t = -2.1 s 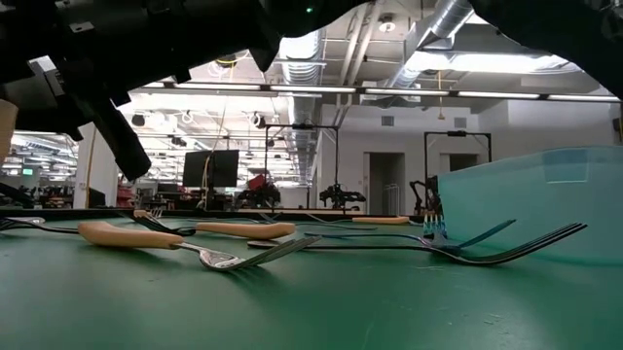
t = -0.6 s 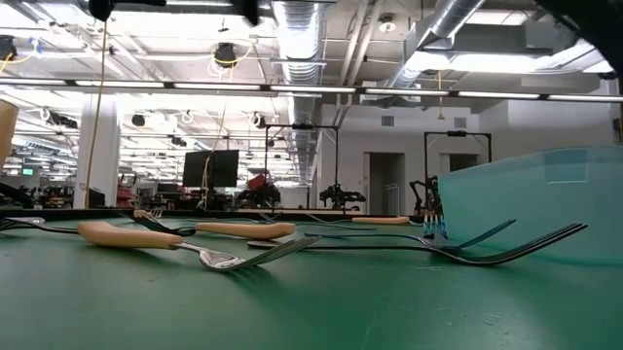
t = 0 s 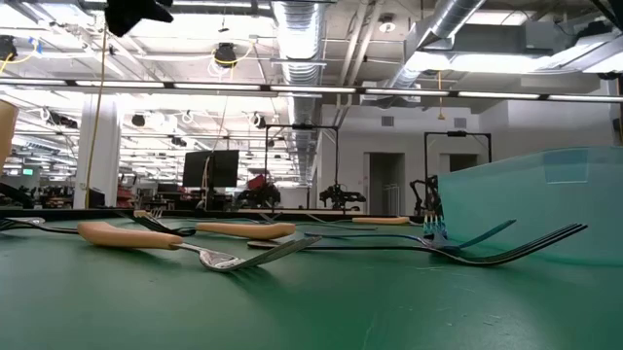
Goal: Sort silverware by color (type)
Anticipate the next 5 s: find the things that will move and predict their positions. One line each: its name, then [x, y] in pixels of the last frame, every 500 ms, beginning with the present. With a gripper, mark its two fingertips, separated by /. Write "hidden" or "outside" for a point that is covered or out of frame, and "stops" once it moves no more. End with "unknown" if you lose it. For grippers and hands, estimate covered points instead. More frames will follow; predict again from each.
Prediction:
silver fork: [321, 226] [321, 226] [321, 226] [321, 226] [321, 226] [320, 226] [301, 165] [263, 60] hidden hidden hidden
robot's left gripper: [174, 22]/[174, 8] [238, 73]/[238, 64] [292, 149]/[293, 146] [307, 190]/[308, 191] [302, 228]/[301, 232] [294, 238]/[294, 238] [304, 180]/[304, 180] [268, 53]/[268, 53] [268, 31]/[268, 31] outside outside
robot's right gripper: outside/[327, 1] outside outside outside outside outside outside outside [421, 2]/[421, 10] outside outside

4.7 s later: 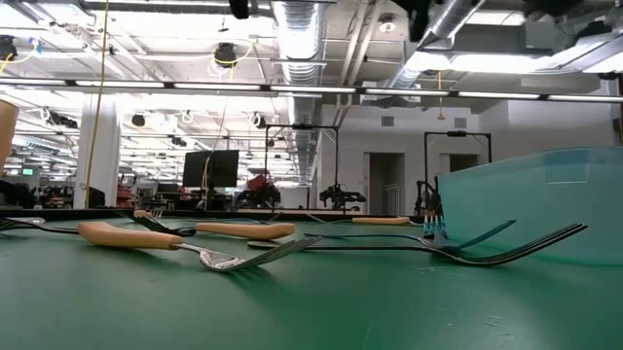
robot's left gripper: outside outside outside outside outside outside outside outside outside outside [262, 6]/outside
robot's right gripper: outside outside outside outside outside outside outside outside [333, 1]/[333, 3] outside outside

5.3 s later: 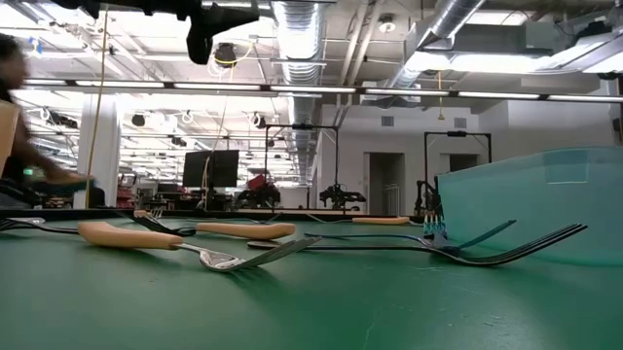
robot's left gripper: [261, 13]/outside [260, 19]/outside [257, 32]/[259, 11] [258, 31]/[260, 11] [258, 32]/[260, 12] [258, 32]/[260, 12] [258, 32]/[260, 12] [257, 33]/[260, 12] [257, 33]/[260, 13] [258, 30]/[260, 8] [230, 59]/[237, 44]
robot's right gripper: outside outside outside outside outside outside outside outside outside outside [606, 51]/[577, 75]

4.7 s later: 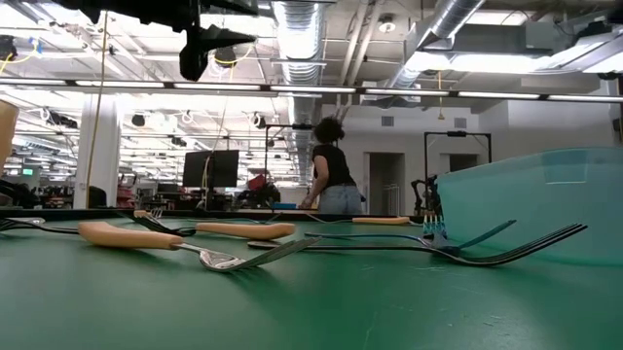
wooden-handled fork: [147, 214] [147, 214] [147, 214] [147, 214] [147, 214] [147, 214] [147, 214] [147, 214] [157, 195] [199, 104] [242, 12]
robot's left gripper: [258, 35]/[260, 13] [193, 86]/[205, 77] [162, 144]/[178, 140] [151, 179]/[168, 179] [139, 199]/[156, 199] [151, 199]/[168, 198] [142, 215]/[159, 215] [144, 223]/[155, 223] [157, 213]/[161, 213] [208, 122]/[210, 120] [251, 14]/[251, 9]
robot's right gripper: outside [565, 64]/[547, 83] [535, 65]/[524, 82] [517, 60]/[509, 78] [509, 61]/[503, 77] [502, 62]/[498, 77] [493, 62]/[491, 75] [492, 62]/[492, 75] [487, 62]/[488, 74] [423, 38]/[429, 51] outside/[335, 1]

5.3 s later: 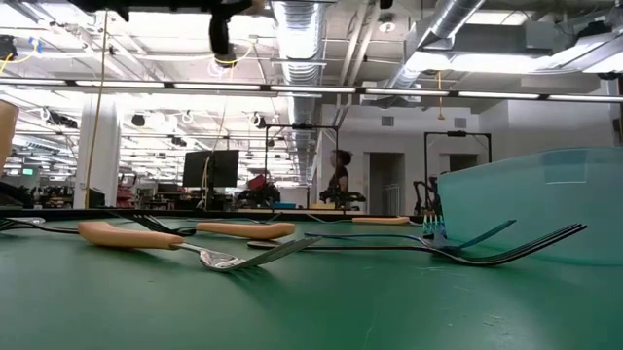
wooden-handled fork: [258, 3] [294, 3] [314, 1] [317, 3] [367, 15] [449, 31] [531, 47] [559, 79] [590, 105] [567, 135] hidden
robot's left gripper: outside outside outside outside [332, 3]/outside [307, 22]/outside [295, 23]/outside [294, 29]/outside [292, 36]/[295, 0] [291, 40]/[295, 5] [290, 42]/[295, 6]
robot's right gripper: outside outside outside outside outside [384, 17]/[385, 24] [506, 57]/[503, 62] [593, 120]/[581, 122] outside outside outside/[621, 239]

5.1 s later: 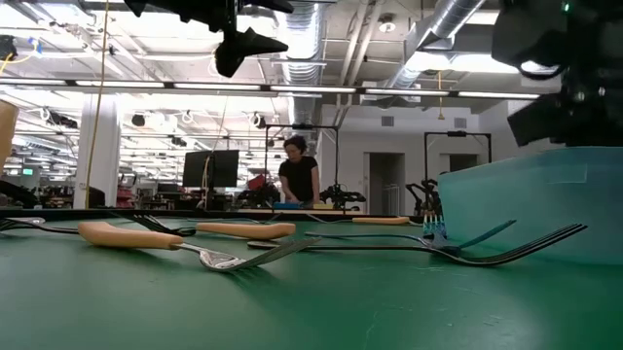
silver fork: [156, 220] [156, 220] [156, 220] [156, 220] [156, 220] [156, 220] [156, 220] [156, 220] [156, 220] [156, 220] [198, 144]
robot's left gripper: [290, 43]/[295, 8] [289, 45]/[294, 11] [289, 46]/[294, 12] [281, 58]/[287, 25] [244, 112]/[256, 90] [235, 139]/[242, 131] [193, 180]/[206, 180] [176, 206]/[187, 208] [159, 225]/[169, 226] [163, 225]/[164, 225] [199, 160]/[199, 160]
robot's right gripper: outside [621, 251]/[601, 249] outside/[597, 248] [615, 209]/[591, 212] [594, 192]/[577, 197] [572, 184]/[560, 192] [550, 179]/[541, 187] [546, 178]/[539, 186] [534, 177]/[529, 185] [528, 173]/[523, 181] [471, 153]/[472, 163]

